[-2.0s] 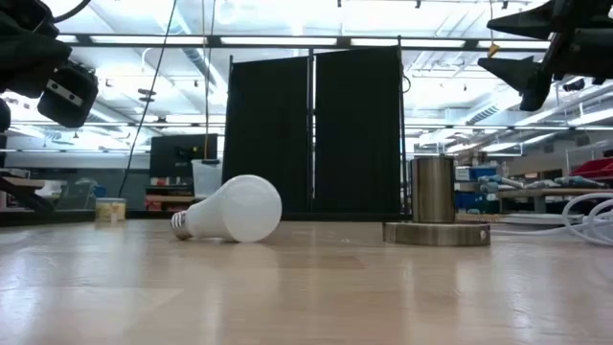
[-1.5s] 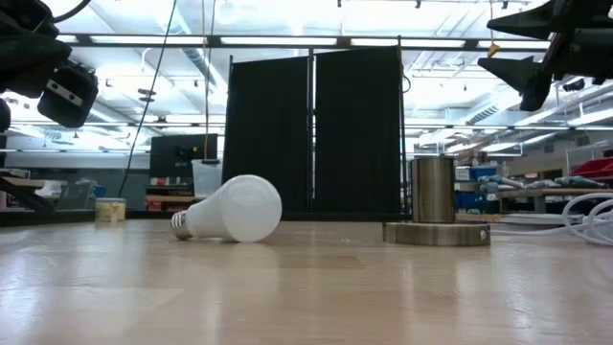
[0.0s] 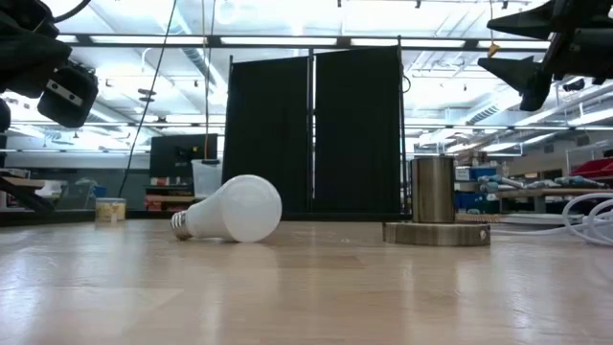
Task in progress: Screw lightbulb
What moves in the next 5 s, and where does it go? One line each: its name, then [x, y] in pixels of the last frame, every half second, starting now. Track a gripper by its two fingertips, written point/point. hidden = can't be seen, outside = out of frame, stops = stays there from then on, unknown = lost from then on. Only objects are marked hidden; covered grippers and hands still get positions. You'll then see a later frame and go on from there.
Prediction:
robot's left gripper: [65, 61]/[63, 60] [64, 61]/[63, 60] [64, 61]/[63, 60] [64, 61]/[63, 60] [64, 61]/[63, 60] [65, 61]/[63, 60] [65, 61]/[63, 60] [65, 61]/[63, 60] [68, 57]/[66, 57] outside outside
robot's right gripper: [485, 28]/[477, 63] [485, 28]/[477, 63] [485, 28]/[477, 63] [485, 28]/[477, 63] [485, 28]/[477, 63] [485, 28]/[477, 63] [485, 28]/[477, 63] [485, 28]/[477, 63] [489, 18]/[479, 58] [481, 41]/[475, 78] [479, 46]/[467, 82]

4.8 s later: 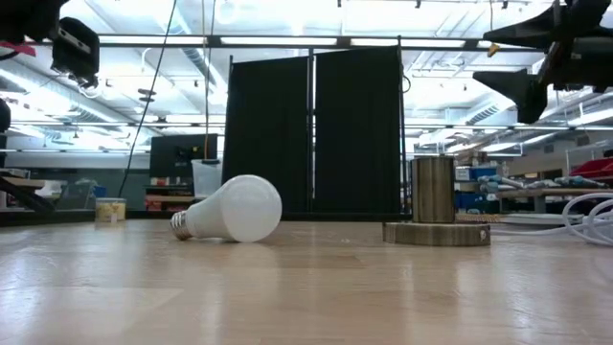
white lightbulb: [231, 211] [231, 211] [231, 211] [231, 211] [231, 211] [231, 211] [231, 211] [237, 211] [255, 211] [282, 186] [311, 156]
robot's left gripper: outside [100, 3]/[99, 2] [98, 3]/[97, 2] [137, 12]/[136, 11] [200, 54]/[200, 48] [218, 132]/[215, 128] [215, 181]/[201, 183] [240, 211]/[226, 225] [265, 228]/[256, 248] [285, 206]/[283, 219] [312, 176]/[317, 185]
robot's right gripper: [482, 40]/[472, 76] [468, 56]/[458, 86] [444, 11]/[431, 41] [410, 17]/[403, 44] [405, 39]/[401, 62] [410, 43]/[404, 66] [410, 44]/[403, 66] [410, 42]/[403, 65] [409, 42]/[403, 66] [409, 41]/[403, 65] [412, 50]/[407, 75]

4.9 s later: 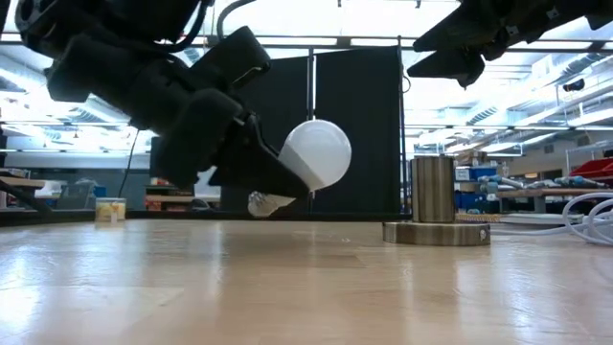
white lightbulb: [304, 167] [342, 112] [380, 58] [402, 57] [420, 69] [423, 76] [422, 82] [426, 104] [426, 116] [424, 122] [430, 120]
robot's left gripper: [305, 186]/[309, 195] [341, 126]/[353, 132] [378, 81]/[393, 73] [396, 66]/[411, 50] [429, 95]/[449, 83] [432, 109]/[451, 97] [432, 111]/[450, 98] [442, 135]/[462, 125] [439, 148]/[459, 140] [438, 154]/[459, 146] [441, 160]/[470, 151]
robot's right gripper: [412, 50]/[407, 74] [431, 64]/[422, 90] [426, 70]/[423, 95] [416, 86]/[414, 109] [435, 87]/[430, 110] [445, 91]/[440, 116] [441, 90]/[439, 116] [451, 95]/[447, 121] stops

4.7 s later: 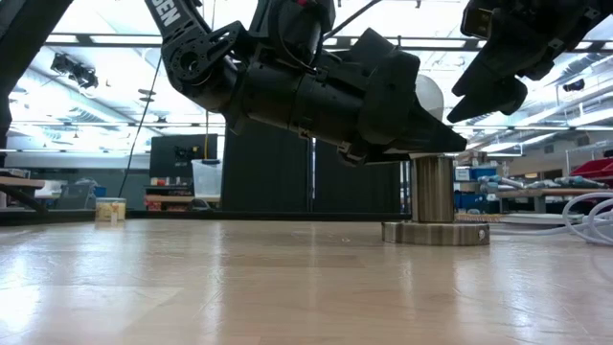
white lightbulb: [422, 123] [436, 118] stops
robot's left gripper: [437, 156]/[461, 147] [443, 158]/[470, 154] [429, 154]/[453, 149] [421, 165]/[443, 159] [396, 177]/[414, 178] [386, 183]/[402, 188] [359, 201]/[368, 214] [340, 120]/[347, 120] [297, 108]/[300, 109] [281, 135]/[285, 135] [303, 129]/[311, 116]
robot's right gripper: [453, 94]/[448, 120] [456, 98]/[450, 122] [458, 100]/[452, 124] [457, 101]/[451, 125] [459, 100]/[453, 125] [459, 101]/[453, 125] [463, 88]/[455, 114] [460, 42]/[454, 68] [447, 16]/[445, 44] [403, 12]/[407, 35] [402, 17]/[396, 35]

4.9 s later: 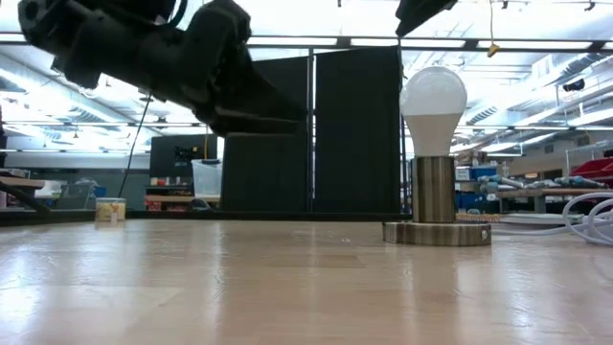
white lightbulb: [433, 117] [433, 117] [433, 117] [433, 117] [433, 117] [433, 117] [431, 118] [421, 121] [424, 118] [420, 123] [416, 97]
robot's left gripper: [298, 133]/[305, 120] [323, 115]/[335, 100] [353, 118]/[368, 104] [384, 163]/[404, 157] [402, 169]/[428, 167] stops
robot's right gripper: [398, 18]/[397, 35] [422, 23]/[404, 40] [445, 19]/[417, 43] [449, 12]/[415, 38] [446, 38]/[405, 54] [446, 90]/[400, 93] [446, 132]/[394, 123] [430, 135]/[392, 132] [434, 149]/[397, 146] [423, 154]/[395, 148] [423, 123]/[399, 123]

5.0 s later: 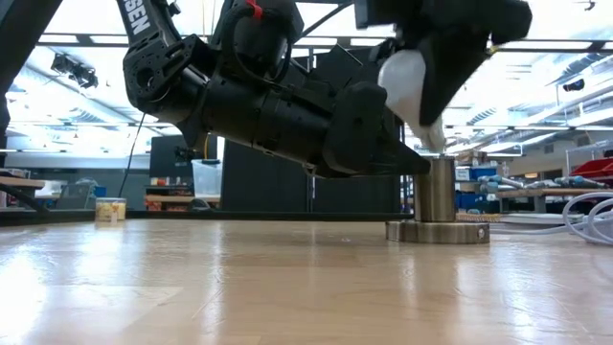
white lightbulb: [416, 97] [428, 59] [430, 86] [424, 106] [410, 91] [395, 75] [373, 78] [350, 86] [327, 94] [331, 93] [335, 94]
metal lamp base with socket: [436, 205] [436, 205] [437, 205] [435, 205] [408, 199] [382, 194] [364, 185] [347, 176] [331, 167] [339, 164] [342, 165]
coiled white power cord: [584, 220] [584, 220] [584, 220] [584, 220] [568, 221] [551, 221] [539, 221] [528, 220] [517, 218] [523, 218] [526, 219]
robot's left gripper: [400, 173]/[426, 170] [401, 175]/[427, 168] [409, 184]/[438, 181] [424, 191]/[452, 189] [434, 194]/[452, 195] [392, 186]/[408, 187] [339, 195]/[352, 194] [330, 185]/[341, 180] [336, 162]/[346, 156] [345, 154]/[355, 146] [347, 160]/[357, 154]
robot's right gripper: [423, 123]/[399, 123] [427, 82]/[412, 93] [425, 109]/[411, 117] [416, 127]/[406, 133] [410, 123]/[402, 129] [386, 92]/[381, 105] [330, 88]/[331, 103] [308, 104]/[311, 118] [311, 108]/[312, 122] [317, 113]/[316, 127] [340, 122]/[333, 135]

